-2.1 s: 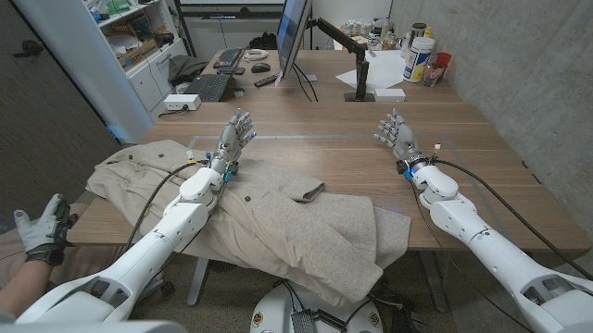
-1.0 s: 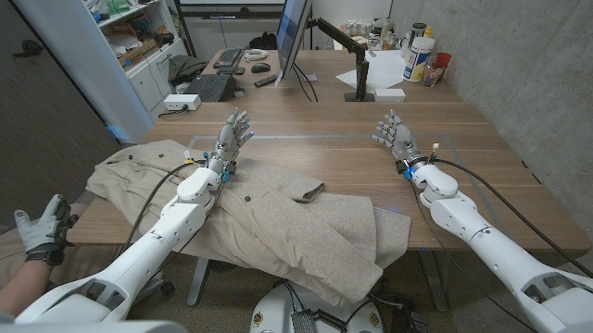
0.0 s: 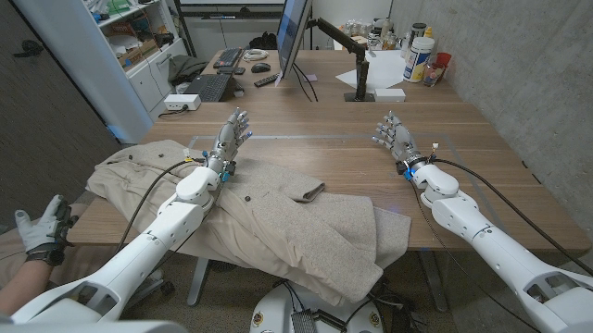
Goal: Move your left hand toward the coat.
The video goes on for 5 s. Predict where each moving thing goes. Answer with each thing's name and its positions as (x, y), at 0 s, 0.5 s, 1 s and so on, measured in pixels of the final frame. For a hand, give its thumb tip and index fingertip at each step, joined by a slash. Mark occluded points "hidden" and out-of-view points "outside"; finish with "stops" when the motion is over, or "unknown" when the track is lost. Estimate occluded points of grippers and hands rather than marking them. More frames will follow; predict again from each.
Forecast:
left robot hand: (238, 108)/(246, 113) (238, 108)/(246, 113) (237, 108)/(244, 112) (235, 109)/(242, 112) (233, 110)/(239, 114) (232, 110)/(235, 114) stops

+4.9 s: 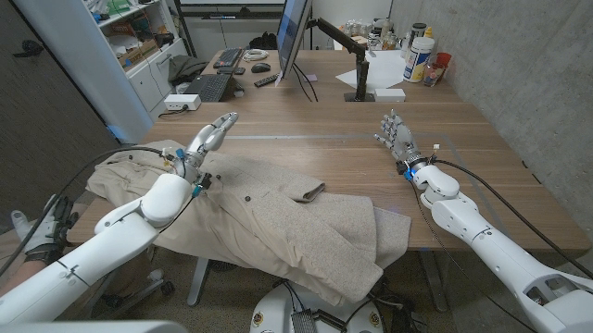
left robot hand: (236, 115)/(233, 114) (236, 117)/(232, 114) (238, 118)/(232, 115) (239, 122)/(233, 116) (242, 125)/(237, 118) (246, 127)/(243, 120) (246, 131)/(244, 122) (245, 135)/(243, 125) (244, 140)/(241, 129) (244, 146)/(242, 132) (245, 151)/(244, 137)

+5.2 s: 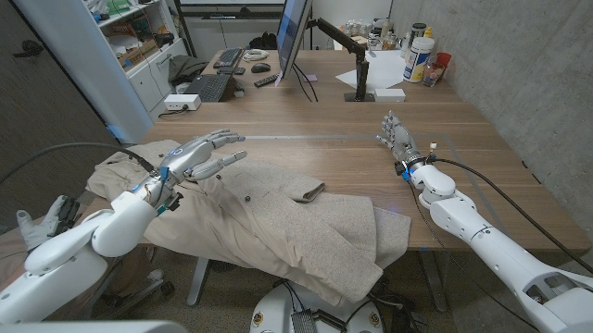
left robot hand: (246, 154)/(245, 139) (243, 159)/(241, 143) (239, 164)/(236, 145) (235, 167)/(231, 148) (234, 170)/(229, 151) (236, 173)/(230, 154) (237, 176)/(231, 157) (237, 178)/(232, 160) stops

